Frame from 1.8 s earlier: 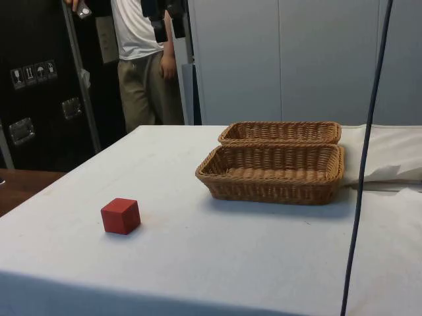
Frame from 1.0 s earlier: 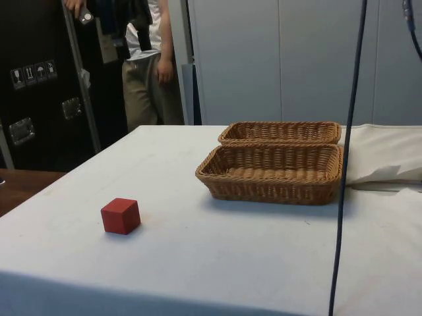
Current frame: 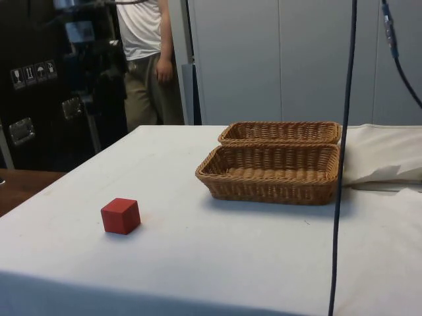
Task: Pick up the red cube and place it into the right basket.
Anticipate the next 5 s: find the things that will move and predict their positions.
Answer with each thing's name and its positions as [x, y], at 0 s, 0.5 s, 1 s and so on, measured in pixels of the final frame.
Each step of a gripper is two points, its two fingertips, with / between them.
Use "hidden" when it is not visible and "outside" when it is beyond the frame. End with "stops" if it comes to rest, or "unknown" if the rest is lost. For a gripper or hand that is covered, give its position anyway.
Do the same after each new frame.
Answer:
red cube: [121, 216] [121, 216] [121, 216] [121, 216] [121, 216] [122, 215] [123, 214] [124, 213] [119, 208] [119, 185] [138, 158]
black robot gripper: [94, 114]/[120, 99] [71, 156]/[103, 134] [82, 173]/[112, 150] [93, 189]/[121, 166] [105, 206]/[130, 182] [109, 213]/[130, 191] [113, 220]/[130, 201] [117, 226]/[131, 210] [111, 221]/[126, 205] [110, 199]/[125, 182] [131, 171]/[144, 156]

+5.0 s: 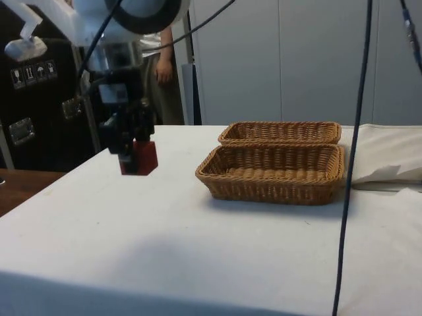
red cube: [138, 158] [159, 136] [179, 115] [193, 107] [207, 103] [221, 102] [235, 106] [249, 111] [258, 117] [266, 123] [270, 131]
black robot gripper: [131, 171]/[144, 156] [151, 149]/[164, 135] [171, 127]/[184, 114] [187, 118]/[198, 105] [202, 114]/[212, 102] [217, 112]/[226, 101] [232, 117]/[240, 106] [246, 122]/[254, 111] [255, 127]/[262, 116] [263, 133]/[270, 122] [265, 140]/[274, 129]

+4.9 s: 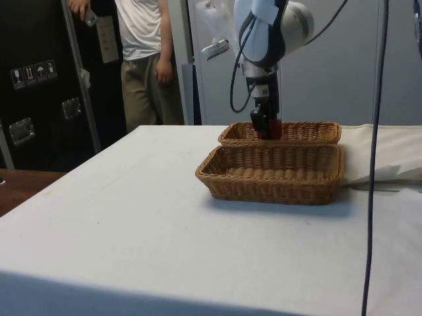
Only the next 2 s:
black robot gripper: [266, 140]/[274, 130] [264, 141]/[276, 128] [261, 140]/[274, 124] [251, 129]/[264, 114] [233, 115]/[248, 103]

